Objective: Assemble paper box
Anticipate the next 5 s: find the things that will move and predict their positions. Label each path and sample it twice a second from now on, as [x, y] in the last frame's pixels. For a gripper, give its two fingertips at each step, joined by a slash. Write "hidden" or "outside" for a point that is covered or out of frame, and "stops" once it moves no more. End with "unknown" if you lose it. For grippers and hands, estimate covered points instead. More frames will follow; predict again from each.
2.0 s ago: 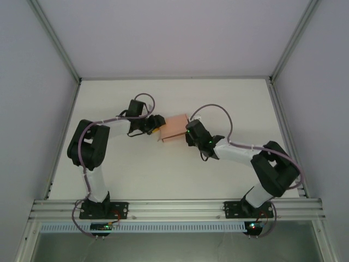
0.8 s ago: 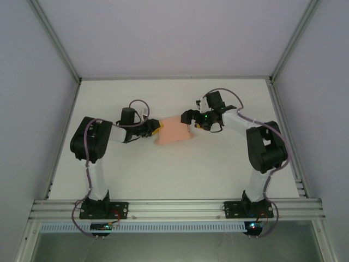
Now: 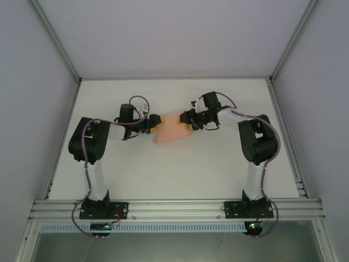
pink paper box: [173, 127] [189, 111] [196, 118] [197, 121] [196, 121] [185, 129] [180, 134] [180, 136] stops
robot's left gripper: [160, 123]/[164, 119] [165, 99]/[180, 112] [176, 115]/[184, 134] [180, 116]/[184, 127] [181, 119]/[183, 126] [167, 124]/[170, 131] [165, 138]/[167, 145] [168, 137]/[170, 145] [168, 137]/[170, 145] [168, 135]/[171, 144] [168, 132]/[172, 147]
robot's right gripper: [178, 121]/[182, 124] [194, 107]/[198, 111] [204, 112]/[207, 119] [202, 115]/[206, 123] [200, 114]/[207, 127] [218, 96]/[232, 106] [209, 109]/[227, 106] [194, 124]/[204, 117] [194, 127]/[195, 126] stops

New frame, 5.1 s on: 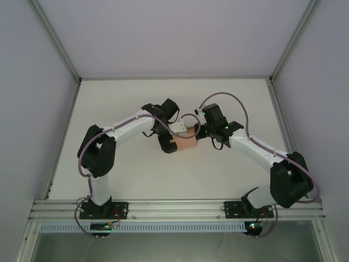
pink paper box: [182, 138] [180, 139] [179, 139] [178, 140] [178, 139] [178, 140] [179, 142] [179, 143] [180, 143] [182, 145] [182, 146]
robot's left gripper: [167, 130]/[173, 147] [152, 124]/[160, 133] [157, 130]/[164, 135] [161, 131]/[162, 132] [163, 130]/[163, 130] [162, 132]/[162, 132] [163, 134]/[163, 134] [163, 134]/[163, 134] [165, 136]/[165, 136] [166, 137]/[166, 137] [166, 137]/[170, 138]
robot's right gripper: [196, 126]/[196, 126] [196, 127]/[196, 127] [195, 128]/[195, 128] [193, 128]/[194, 128] [194, 130]/[194, 130] [193, 133]/[193, 133] [195, 134]/[195, 134] [195, 134]/[195, 134] [195, 136]/[196, 136] [190, 130]/[205, 129] [190, 135]/[203, 136]

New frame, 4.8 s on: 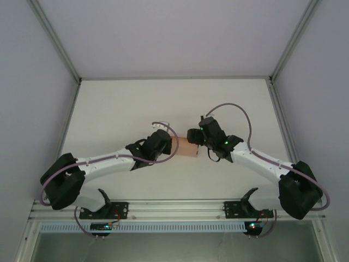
robot's left gripper: [167, 136]/[167, 137] [163, 141]/[172, 144] [156, 136]/[173, 142] [161, 141]/[171, 140] [166, 141]/[168, 140] [165, 138]/[168, 137] [155, 120]/[172, 119] [120, 125]/[139, 121] [112, 129]/[131, 124] [110, 131]/[129, 126] [110, 133]/[129, 127]
robot's right gripper: [190, 132]/[204, 132] [191, 135]/[202, 136] [191, 136]/[201, 137] [190, 137]/[199, 137] [196, 134]/[196, 134] [196, 134]/[198, 134] [186, 128]/[203, 120] [176, 147]/[182, 130] [180, 144]/[181, 130] [181, 141]/[180, 128] [179, 162]/[180, 143]

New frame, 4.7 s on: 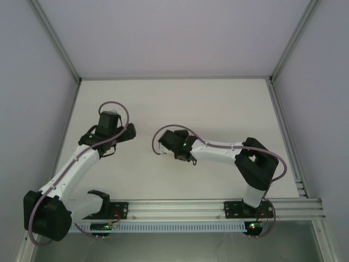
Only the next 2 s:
robot's left gripper: [110, 132]/[129, 127] [110, 131]/[129, 126] [93, 134]/[112, 128] [95, 125]/[114, 122] [93, 126]/[112, 123]
robot's right gripper: [180, 148]/[179, 134] [178, 160]/[181, 139] [223, 124]/[242, 120] [226, 127]/[244, 126] [229, 124]/[247, 124]

